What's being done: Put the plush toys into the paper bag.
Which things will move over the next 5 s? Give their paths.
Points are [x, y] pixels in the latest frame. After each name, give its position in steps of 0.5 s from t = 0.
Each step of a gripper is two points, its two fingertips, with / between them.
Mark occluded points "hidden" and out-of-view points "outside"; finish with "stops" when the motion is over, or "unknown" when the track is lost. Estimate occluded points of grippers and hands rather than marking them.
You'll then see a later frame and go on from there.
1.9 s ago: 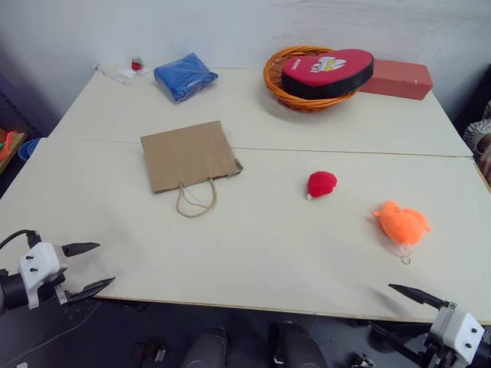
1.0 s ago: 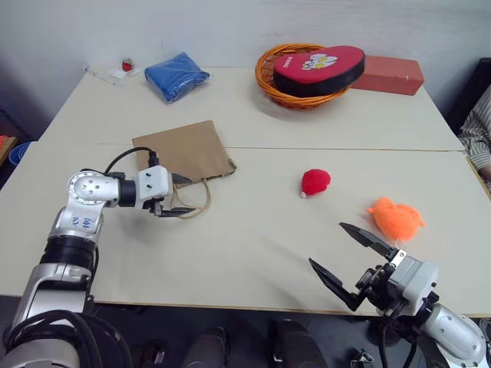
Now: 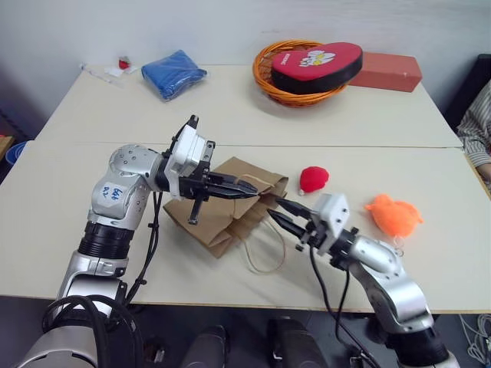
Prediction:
brown paper bag: [226, 205] [229, 207] [231, 205] [231, 204] [233, 206] [233, 209] [242, 213] [238, 214] [234, 212] stops
orange plush toy: [394, 215] [396, 215] [396, 215] [397, 216] [399, 217] [393, 215] [395, 217] [358, 208] [304, 218] [249, 227] [239, 225]
left gripper: [257, 190]/[257, 194] [267, 190]/[267, 193] [260, 163]/[260, 166] [260, 170]/[260, 174] [269, 184]/[269, 188] [275, 186]/[275, 190] [273, 184]/[273, 188] [269, 186]/[269, 189] [273, 186]/[273, 189] [277, 186]/[277, 190] [272, 188]/[272, 192]
right gripper: [275, 199]/[267, 209] [247, 210]/[244, 215] [246, 218]/[245, 221] [273, 209]/[260, 227] [409, 236]/[371, 254] [453, 256]/[410, 270] [405, 211]/[382, 226] [369, 210]/[359, 218] [308, 214]/[300, 223] [246, 218]/[242, 229] [279, 206]/[272, 236]

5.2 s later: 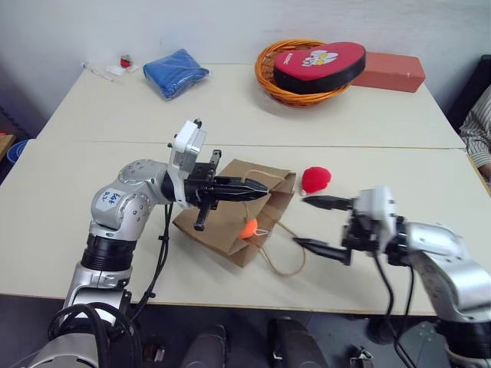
brown paper bag: [236, 211] [236, 210] [234, 211] [236, 211] [234, 211] [230, 209] [225, 207] [223, 207] [222, 206] [220, 204] [218, 204]
orange plush toy: [239, 222] [239, 221] [237, 221] [239, 222] [238, 222] [237, 220] [234, 217] [230, 217] [229, 216] [225, 215] [224, 215]
red plush toy: [316, 179] [316, 180] [313, 179] [319, 184] [328, 195] [292, 202] [261, 198] [252, 197] [249, 196] [245, 196] [243, 197]
left gripper: [269, 189]/[269, 192] [264, 187]/[264, 190] [267, 186]/[267, 189] [266, 184]/[266, 187] [263, 183]/[263, 186] [263, 180]/[263, 184] [264, 181]/[264, 184] [263, 182]/[263, 185] [263, 184]/[263, 187] [265, 188]/[265, 191] [265, 189]/[265, 192]
right gripper: [302, 199]/[292, 238] [397, 209]/[368, 234] [357, 181]/[333, 205] [313, 170]/[300, 188] [322, 182]/[316, 191] [286, 191]/[283, 196] [255, 189]/[253, 196] [275, 201]/[269, 216] [303, 224]/[295, 241] [279, 245]/[277, 250] [290, 251]/[289, 253]

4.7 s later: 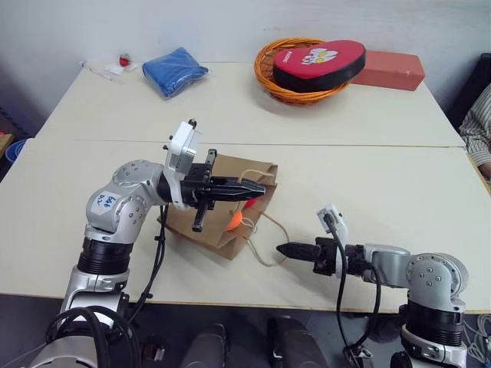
brown paper bag: [219, 204] [217, 205] [212, 204] [211, 204] [211, 203] [206, 201] [210, 201] [210, 205] [206, 209] stops
orange plush toy: [225, 215] [223, 215] [220, 214] [220, 213] [220, 212] [218, 209] [221, 208] [220, 213] [214, 218] stops
red plush toy: [245, 196] [242, 197] [236, 196] [234, 195] [234, 194] [229, 190] [228, 186] [227, 187] [226, 192] stops
left gripper: [265, 189]/[265, 192] [264, 189]/[264, 192] [264, 188]/[264, 192] [264, 188]/[264, 191] [264, 186]/[264, 190] [263, 183]/[263, 187] [253, 172]/[253, 176] [235, 160]/[235, 163] [226, 157]/[226, 161] [219, 151]/[219, 154] [218, 150]/[218, 153]
right gripper: [277, 246]/[276, 248] [299, 255]/[298, 257] [276, 244]/[275, 247] [272, 243]/[271, 245] [275, 246]/[274, 248] [258, 238]/[258, 240] [255, 233]/[255, 235] [255, 225]/[255, 228] [260, 222]/[261, 226] [278, 234]/[283, 246] [286, 224]/[292, 235]

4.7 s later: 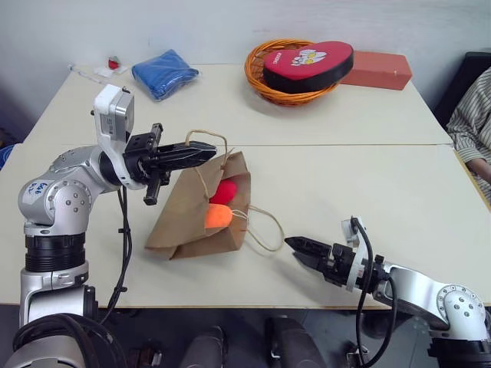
brown paper bag: [203, 210] [205, 207] [208, 204] [244, 183] [257, 177] [263, 177] [264, 177] [259, 176] [260, 180] [262, 189] [262, 201]
orange plush toy: [210, 217] [212, 214] [214, 211] [246, 189] [256, 184] [263, 186] [263, 186] [256, 183] [254, 186] [255, 193] [251, 203]
red plush toy: [223, 192] [225, 188] [226, 184] [263, 162] [269, 157] [275, 158] [275, 158] [274, 157] [279, 165] [284, 179] [283, 197]
left gripper: [216, 149]/[216, 152] [219, 150]/[219, 154] [221, 152]/[221, 155] [232, 130]/[232, 134] [228, 130]/[231, 140] [208, 155]/[217, 180] [215, 173]/[231, 205] [235, 180]/[257, 209] [236, 186]/[250, 203] [227, 196]/[231, 200] [219, 194]/[222, 197]
right gripper: [285, 239]/[292, 254] [287, 214]/[291, 223] [289, 188]/[290, 192] [314, 126]/[314, 129] [323, 130]/[320, 133] [339, 179]/[332, 183] [309, 204]/[302, 210] [262, 212]/[260, 216] [263, 219]/[262, 222] [292, 231]/[291, 234] [343, 243]/[342, 246]

